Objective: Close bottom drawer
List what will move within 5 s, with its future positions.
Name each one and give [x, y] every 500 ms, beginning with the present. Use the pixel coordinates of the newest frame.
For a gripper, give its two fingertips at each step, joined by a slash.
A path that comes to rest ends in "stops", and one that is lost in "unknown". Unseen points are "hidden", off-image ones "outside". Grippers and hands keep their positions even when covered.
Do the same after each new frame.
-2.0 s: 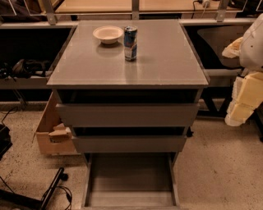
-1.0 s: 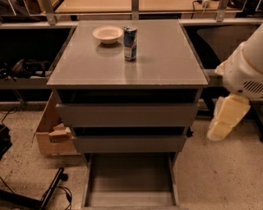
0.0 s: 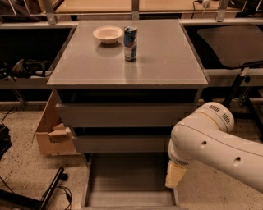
robot gripper with yellow fingers: [171, 187]/[169, 183] [171, 193]/[170, 189] [172, 200]/[170, 196] [174, 208]/[172, 208] outside outside outside outside outside outside outside

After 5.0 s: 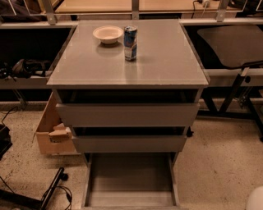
grey drawer: [130, 183] [130, 183] [130, 179] [130, 179] [130, 177] [130, 175] [131, 169] [130, 165] [130, 162] [130, 159] [130, 155]
robot gripper with yellow fingers: outside outside outside outside outside [141, 201]/[139, 204] [141, 198]/[139, 201] [140, 190]/[139, 193] [140, 183]/[139, 187] [139, 178]/[138, 181] [139, 172]/[138, 175]

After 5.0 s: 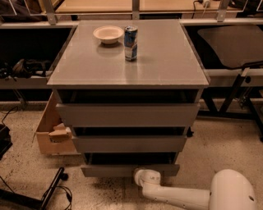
grey drawer: [130, 155] [130, 154] [130, 154] [130, 153] [130, 150] stops
robot gripper with yellow fingers: [139, 172]/[138, 175] [139, 171]/[138, 174] [139, 171]/[138, 174] [140, 166]/[136, 182] [140, 160]/[136, 189] [140, 164]/[136, 181] [138, 172]/[138, 176] [148, 173]/[147, 176] [157, 174]/[157, 177] [175, 160]/[174, 163] [191, 144]/[190, 146]

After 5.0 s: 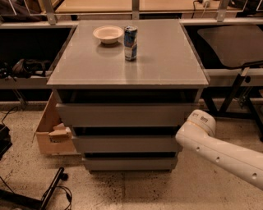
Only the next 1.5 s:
robot gripper with yellow fingers: [191, 144]/[190, 146] [200, 149]/[198, 150] [209, 153]/[207, 153] [239, 169]/[236, 166]

